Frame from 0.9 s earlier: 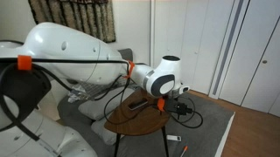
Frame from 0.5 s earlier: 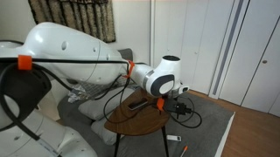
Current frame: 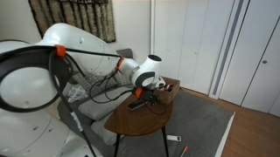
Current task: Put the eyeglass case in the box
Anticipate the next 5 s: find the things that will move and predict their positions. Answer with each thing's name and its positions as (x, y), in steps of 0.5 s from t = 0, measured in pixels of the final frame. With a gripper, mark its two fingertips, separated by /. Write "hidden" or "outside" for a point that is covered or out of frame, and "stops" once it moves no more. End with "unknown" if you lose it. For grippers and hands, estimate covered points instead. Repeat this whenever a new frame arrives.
gripper: (152, 106)/(141, 100) (143, 106)/(133, 101) (145, 105)/(135, 100) (143, 106)/(134, 101) (143, 106)/(135, 102) (142, 103)/(137, 100) (140, 94)/(138, 93) (140, 96)/(135, 94) (149, 102)/(139, 99) stops

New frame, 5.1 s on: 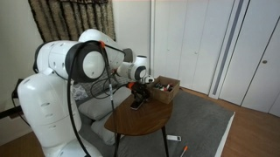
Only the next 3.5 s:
black eyeglass case: (138, 103) (138, 103) (139, 102) (139, 93) (139, 84) (144, 83) (156, 83) (159, 82)
gripper: (145, 102)/(136, 99) (142, 104)/(133, 101) (142, 105)/(136, 103) (143, 97)/(136, 95) (144, 84)/(137, 82) (148, 83)/(141, 81) (159, 80)/(153, 77) (163, 82)/(157, 79)

